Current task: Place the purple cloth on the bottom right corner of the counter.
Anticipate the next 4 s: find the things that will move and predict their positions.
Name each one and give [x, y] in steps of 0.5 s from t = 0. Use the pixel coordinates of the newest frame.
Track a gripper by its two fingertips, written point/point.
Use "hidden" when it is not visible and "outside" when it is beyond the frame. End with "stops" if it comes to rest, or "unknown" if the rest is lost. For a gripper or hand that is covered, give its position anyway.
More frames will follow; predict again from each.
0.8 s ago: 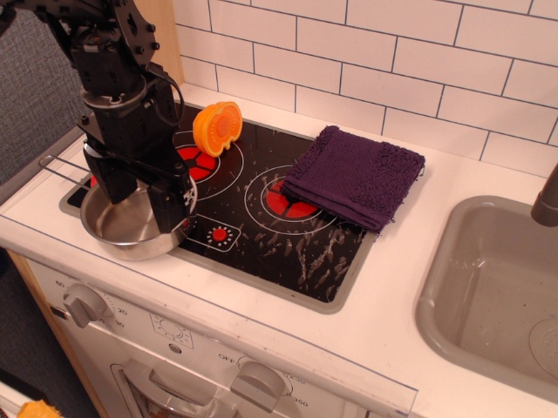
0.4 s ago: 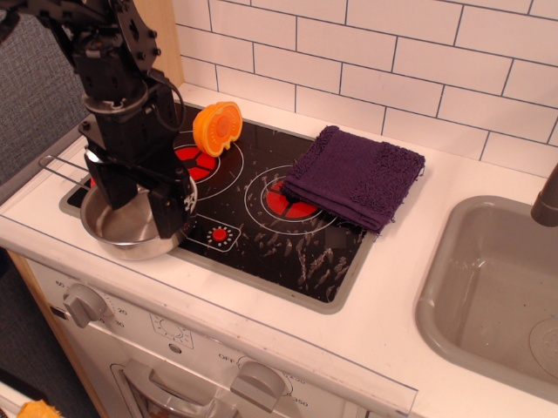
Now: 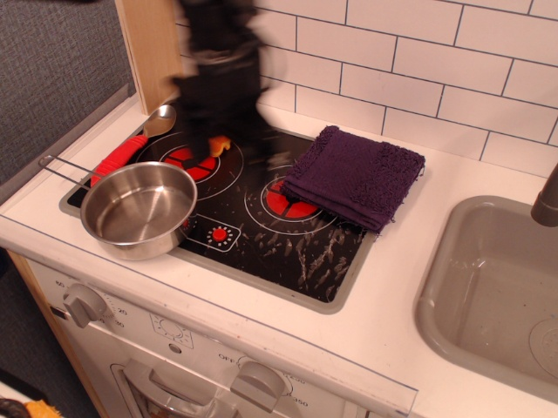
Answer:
purple cloth: [354, 177] [354, 177] [354, 177] [353, 179] [338, 204] [314, 248] [302, 270] [295, 286] [293, 293]
black robot gripper: [199, 159]/[256, 171] [276, 156]/[329, 178] [321, 160]/[371, 185] [320, 167]/[368, 192] [303, 191]/[352, 222] [276, 234]/[326, 269] [263, 256]/[314, 293] [260, 270]/[314, 311] [263, 274]/[321, 318]

